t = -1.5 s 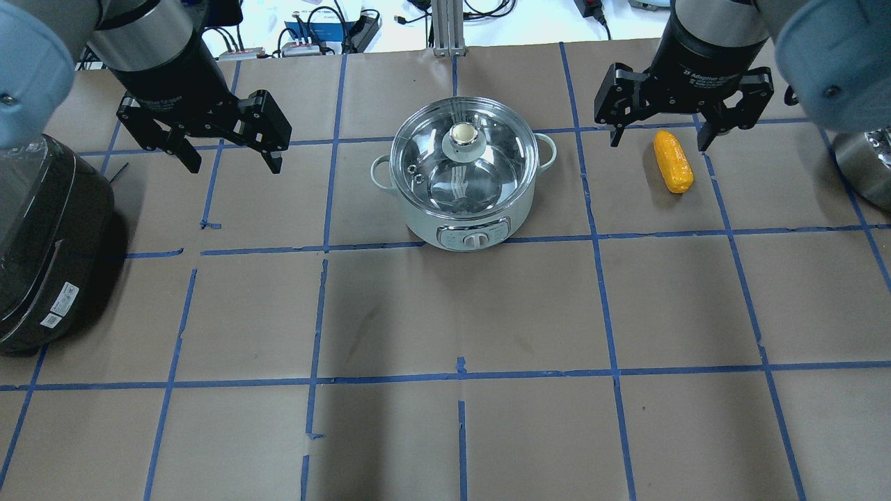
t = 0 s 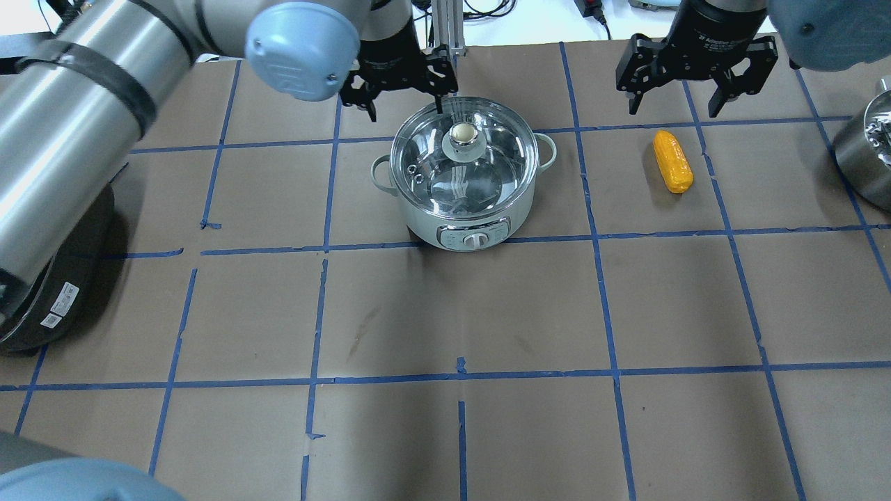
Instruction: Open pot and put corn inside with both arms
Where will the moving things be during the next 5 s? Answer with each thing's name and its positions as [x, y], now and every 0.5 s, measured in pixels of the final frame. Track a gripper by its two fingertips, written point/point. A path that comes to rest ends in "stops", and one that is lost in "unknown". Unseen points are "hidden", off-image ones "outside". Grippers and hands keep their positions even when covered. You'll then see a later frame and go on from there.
glass pot lid: [464, 154] [464, 154] [464, 154] [430, 148] [359, 134] [289, 120] [249, 122] [255, 148] [261, 175] [263, 185] [263, 185]
yellow corn cob: [672, 161] [672, 161] [672, 161] [646, 155] [591, 143] [537, 130] [499, 131] [485, 154] [472, 176] [468, 182] [468, 182]
robot's left gripper: [374, 116]/[434, 109] [423, 135]/[478, 126] [430, 142]/[483, 132] [440, 144]/[482, 136] [439, 127]/[468, 120] [303, 83]/[335, 79] [217, 115]/[245, 113] [238, 156]/[263, 154] [236, 162]/[274, 158] [222, 144]/[276, 141] [226, 145]/[291, 148]
robot's right gripper: [633, 109]/[705, 111] [647, 112]/[701, 116] [652, 139]/[693, 141] [650, 161]/[678, 162] [660, 147]/[679, 148] [595, 110]/[617, 109] [460, 133]/[481, 132] [454, 169]/[474, 168] [456, 183]/[477, 181] [446, 163]/[490, 161] [487, 124]/[548, 123]

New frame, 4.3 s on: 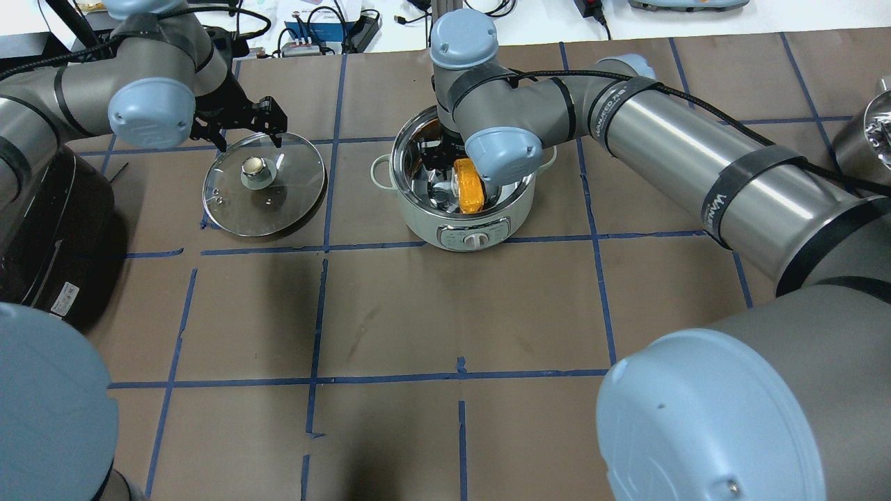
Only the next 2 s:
robot's left gripper: [228, 148]/[277, 144] [219, 145]/[281, 146] [241, 148]/[309, 154] [230, 146]/[301, 153] [225, 146]/[296, 152]
robot's right gripper: [450, 175]/[484, 173] [461, 136]/[518, 134] [550, 111]/[621, 113] [609, 114]/[687, 122] [619, 116]/[697, 115]

